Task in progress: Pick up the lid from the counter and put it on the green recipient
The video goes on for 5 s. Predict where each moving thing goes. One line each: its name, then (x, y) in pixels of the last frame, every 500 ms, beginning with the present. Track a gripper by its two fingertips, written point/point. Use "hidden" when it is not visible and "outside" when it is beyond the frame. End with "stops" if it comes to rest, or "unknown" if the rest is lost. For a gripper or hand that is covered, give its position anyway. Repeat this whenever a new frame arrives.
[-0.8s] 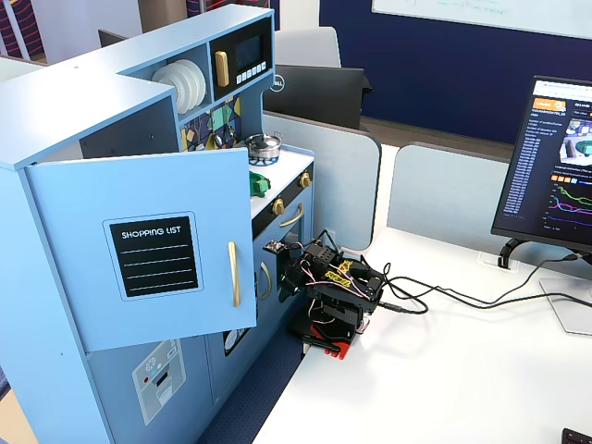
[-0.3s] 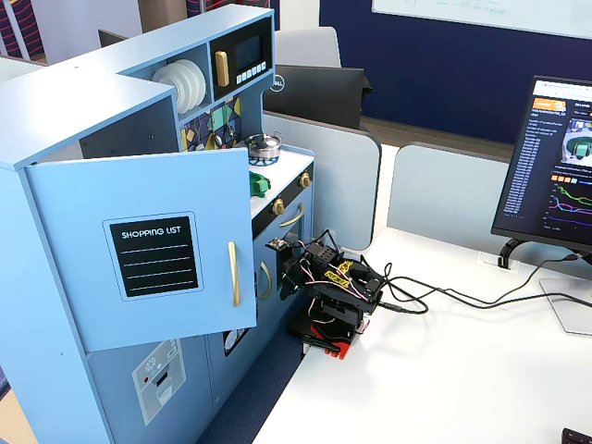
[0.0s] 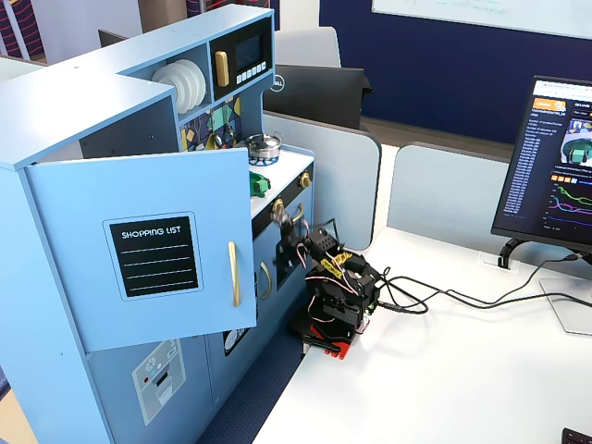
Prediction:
green lid: (246, 182) (246, 182) (246, 182) (246, 182) (245, 181) (239, 176) (230, 164) (220, 153) (199, 160) hidden hidden
black robot gripper: (276, 280)/(279, 278) (266, 211)/(272, 208) (258, 203)/(268, 197) (250, 195)/(263, 187) (246, 191)/(256, 184) (243, 185)/(249, 179) (235, 173)/(241, 168) (228, 161)/(233, 156) (212, 167)/(217, 163) (212, 179)/(217, 175) (213, 188)/(220, 182)

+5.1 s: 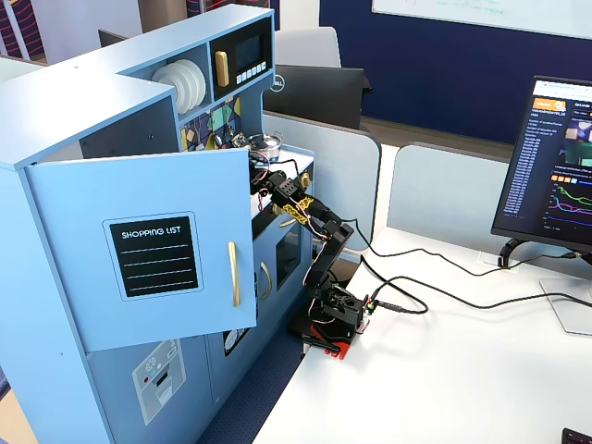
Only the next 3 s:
black robot gripper: (214, 190)/(220, 183) (224, 192)/(232, 183) (234, 194)/(244, 183) (249, 221)/(259, 212) (272, 287)/(277, 283) (277, 301)/(281, 299) (278, 303)/(281, 302)

